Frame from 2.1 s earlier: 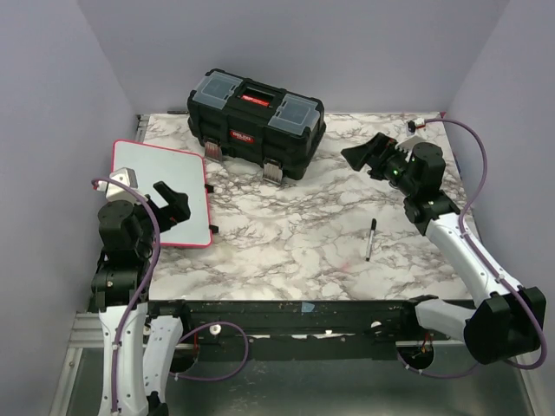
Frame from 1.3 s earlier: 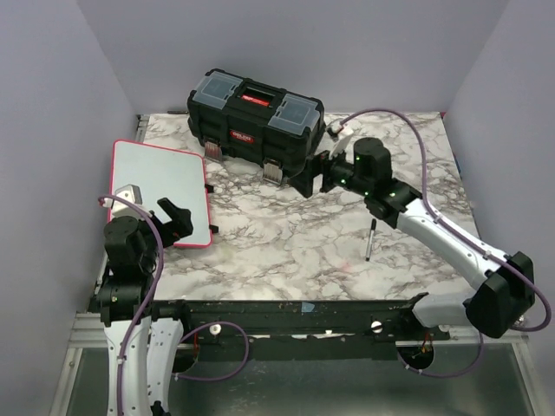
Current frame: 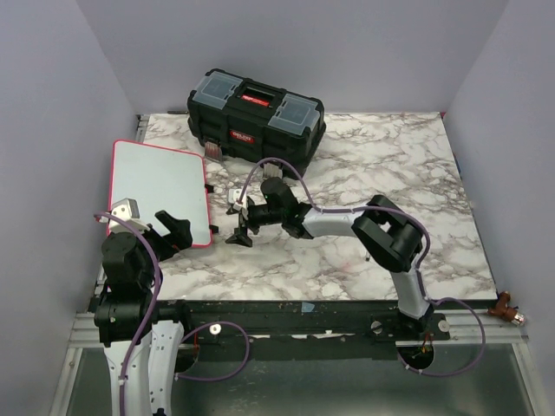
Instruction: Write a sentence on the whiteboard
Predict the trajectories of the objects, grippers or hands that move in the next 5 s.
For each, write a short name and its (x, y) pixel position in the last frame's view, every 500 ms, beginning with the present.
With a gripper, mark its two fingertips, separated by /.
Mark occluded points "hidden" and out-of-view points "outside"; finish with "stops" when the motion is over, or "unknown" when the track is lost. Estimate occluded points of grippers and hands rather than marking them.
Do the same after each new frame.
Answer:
red-framed whiteboard: (160, 195) (160, 195) (160, 195) (159, 195) (159, 194) (172, 197) (194, 200) (213, 205) (233, 209) (247, 211) (246, 211)
robot's right gripper: (225, 242)/(226, 216) (213, 237)/(214, 216) (211, 238)/(212, 224) (210, 234)/(210, 226) (208, 234)/(208, 232) (220, 239)/(221, 236) (236, 248)/(236, 246) (249, 256)/(251, 254) (268, 265)/(269, 263) (277, 269)/(278, 267) (280, 277)/(295, 260)

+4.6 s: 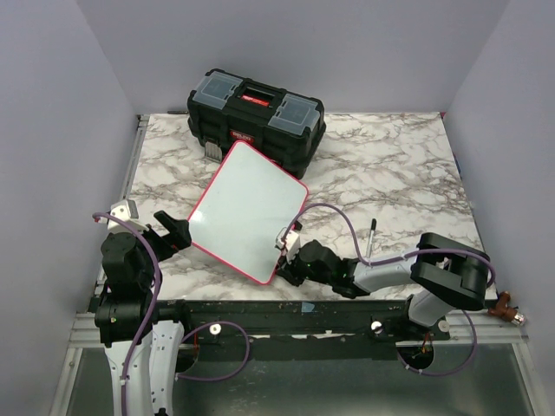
white marker pen: (371, 240) (371, 240) (371, 240) hidden hidden hidden hidden (348, 227) (328, 216) (310, 220) (297, 233)
black marker cap: (374, 224) (374, 224) (374, 224) hidden hidden hidden hidden hidden (321, 197) (299, 201) (282, 216)
robot's left gripper: (155, 233)/(185, 220) (155, 233)/(184, 220) (154, 233)/(184, 220) (154, 233)/(184, 220) (154, 233)/(184, 220) (154, 233)/(184, 220) (154, 233)/(184, 220) (160, 231)/(190, 220) (189, 217)/(214, 215) (242, 219)/(262, 226) (262, 204)/(281, 212)
robot's right gripper: (277, 270)/(279, 266) (282, 275)/(299, 258) (321, 247)/(347, 247) (359, 232)/(381, 244) (363, 239)/(376, 246) (366, 244)/(371, 246) (366, 246)/(367, 246) (347, 229)/(348, 230) (330, 218)/(331, 218) (314, 224)/(314, 224) (301, 243)/(301, 243)

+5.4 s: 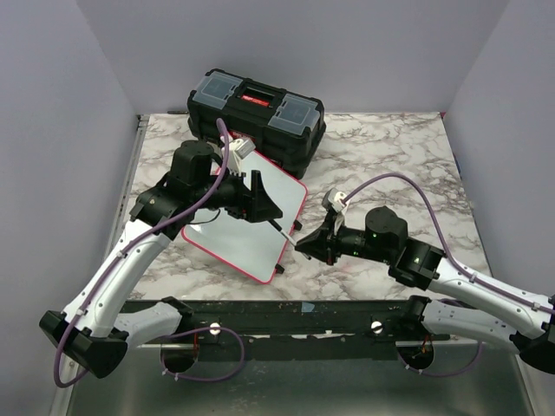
white marker pen: (290, 239) (290, 233) (285, 228) (279, 222) (277, 221) (280, 216) (284, 205) (285, 199) (284, 197) (284, 193) (283, 191)
robot's left gripper: (266, 206)/(282, 212) (274, 216)/(284, 219) (282, 219)/(283, 219) (271, 212)/(273, 213) (264, 207)/(266, 208) (271, 206)/(273, 207) (278, 198)/(279, 199) (279, 190)/(280, 192) (278, 188)/(278, 190) (276, 184)/(276, 186) (274, 183)/(274, 184)
robot's right gripper: (296, 244)/(296, 244) (296, 238)/(297, 238) (295, 240)/(299, 234) (293, 239)/(310, 226) (300, 227)/(320, 222) (302, 221)/(319, 216) (310, 205)/(318, 197) (297, 198)/(303, 188) (291, 198)/(291, 191) (289, 193)/(288, 190) (286, 192)/(285, 190)

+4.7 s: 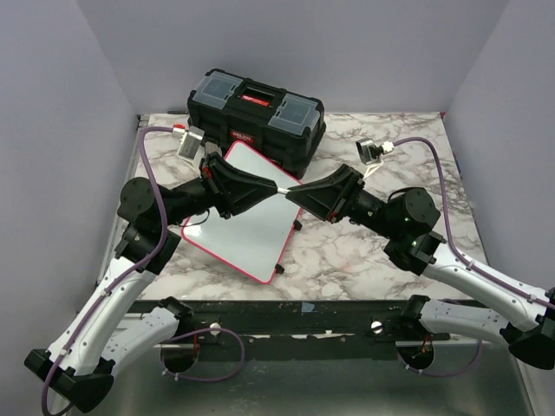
white marker pen: (284, 192) (283, 190) (281, 192) (280, 193) (280, 194) (279, 196) (280, 196) (295, 193) (311, 178) (331, 162) (346, 162)
robot's left gripper: (275, 183)/(275, 185) (274, 183)/(274, 184) (272, 185)/(273, 186) (272, 184)/(272, 186) (271, 187)/(271, 189) (269, 188)/(269, 190) (267, 191)/(267, 193) (249, 176)/(250, 177) (246, 179)/(247, 179) (264, 208)/(265, 209) (298, 231)/(300, 232)
robot's right gripper: (287, 193)/(287, 190) (285, 192)/(285, 190) (284, 193)/(283, 191) (283, 195)/(283, 192) (283, 196)/(282, 194) (281, 196)/(281, 195) (282, 197)/(282, 197) (297, 195)/(297, 194) (300, 188)/(300, 187) (331, 159)/(332, 159) (344, 159)/(346, 159)

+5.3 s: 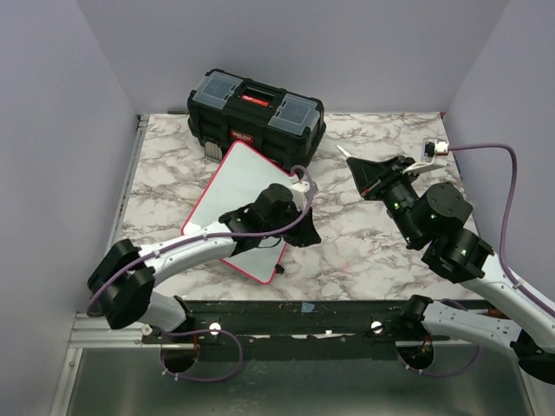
white marker pen: (354, 162) (356, 162) (358, 163) (360, 163) (359, 156) (349, 153) (324, 160) (310, 168) (306, 169) (304, 171) (297, 178)
robot's left gripper: (318, 238)/(320, 239) (339, 247)/(340, 248) (344, 247)/(347, 249) (342, 245)/(351, 250) (335, 214)/(348, 224) (255, 185)/(273, 193) (210, 181)/(226, 182) (194, 185)/(203, 181) (203, 191)/(210, 186) (212, 193)/(215, 190) (215, 191)/(216, 191)
robot's right gripper: (352, 157)/(353, 157) (354, 157)/(356, 157) (355, 158)/(356, 159) (358, 159)/(360, 159) (362, 150)/(364, 151) (348, 147)/(349, 148) (318, 157)/(320, 157) (302, 165)/(304, 165) (300, 167)/(301, 166) (299, 168)/(301, 168) (290, 176)/(292, 175)

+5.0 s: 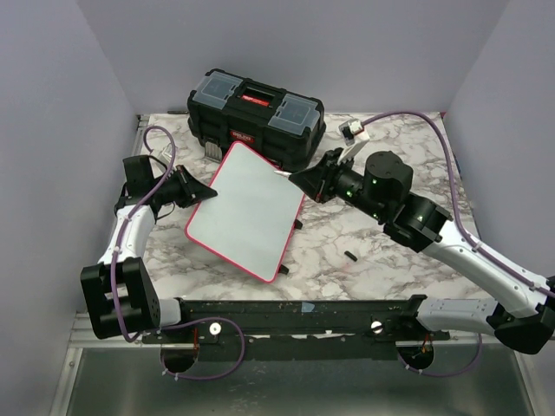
white marker pen: (297, 178) (268, 208) (249, 224) (237, 224) (231, 222) (228, 223) (230, 227) (240, 228) (240, 225) (232, 221) (229, 222)
robot's right gripper: (291, 176)/(293, 175) (262, 209)/(263, 208) (244, 224)/(244, 223) (229, 226)/(230, 225) (220, 224)/(221, 223) (218, 224)/(219, 223) (223, 227)/(224, 226) (230, 230)/(232, 229) (236, 227)/(237, 226) (223, 219)/(225, 218) (221, 223)/(222, 221)

